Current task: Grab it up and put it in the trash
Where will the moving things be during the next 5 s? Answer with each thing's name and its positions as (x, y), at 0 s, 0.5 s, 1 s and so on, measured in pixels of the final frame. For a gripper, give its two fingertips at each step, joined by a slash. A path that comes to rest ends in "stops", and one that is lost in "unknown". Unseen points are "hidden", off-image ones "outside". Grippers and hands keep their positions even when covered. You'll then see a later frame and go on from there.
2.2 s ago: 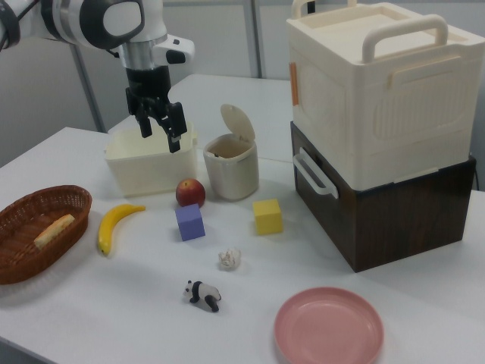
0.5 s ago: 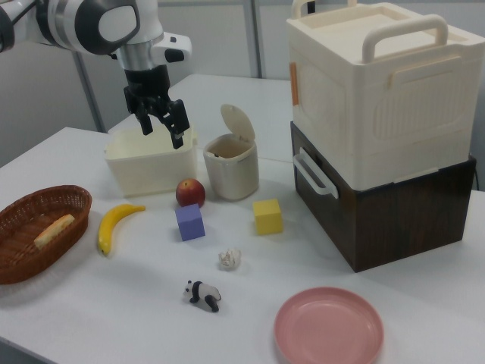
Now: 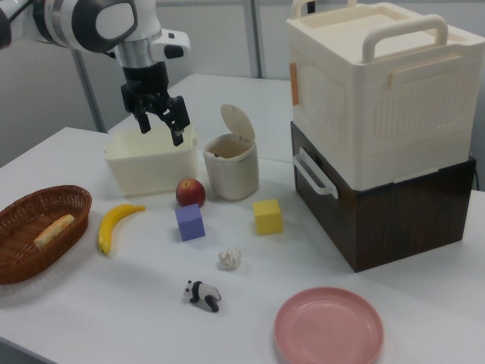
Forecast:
gripper: (178, 144)/(148, 133) (194, 149)/(166, 136) (228, 191)/(205, 173) (221, 227)/(201, 206) (229, 224)/(208, 203) (236, 232)/(216, 212) (243, 245)/(222, 228) (243, 252)/(221, 237) (243, 263)/(221, 249) (243, 269)/(220, 256) (245, 266)/(222, 254)

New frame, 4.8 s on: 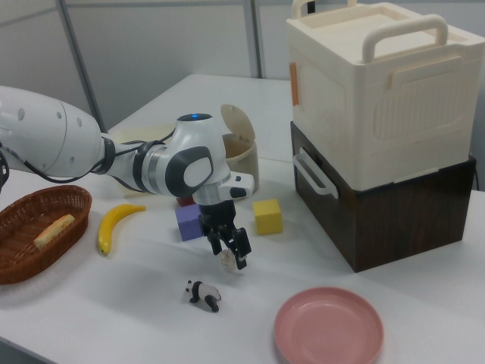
crumpled white paper ball: (230, 259) (230, 259) (231, 258) (237, 231) (247, 183) (229, 149) (224, 136) (227, 134) hidden hidden hidden
gripper: (243, 268)/(220, 255) (244, 267)/(226, 257) (242, 265)/(236, 262) (246, 255)/(241, 252) (259, 186)/(254, 184) (239, 142)/(234, 141) (230, 134)/(225, 133) (236, 140)/(229, 138) (239, 143)/(223, 141) (241, 140)/(216, 137) (206, 133)/(183, 131)

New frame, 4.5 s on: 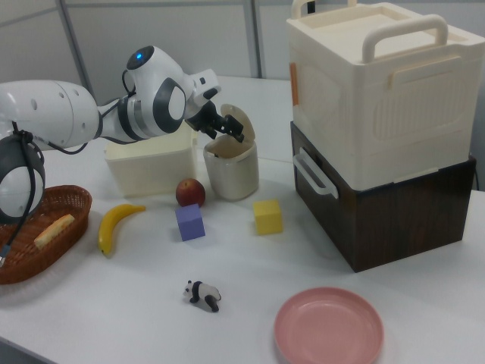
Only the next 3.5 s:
gripper: (241, 140)/(216, 137) (208, 133)/(184, 131) (161, 142)/(138, 133) (172, 146)/(145, 133) (167, 149)/(139, 137) (168, 149)/(139, 137) (164, 151)/(136, 140) (159, 150)/(130, 140)

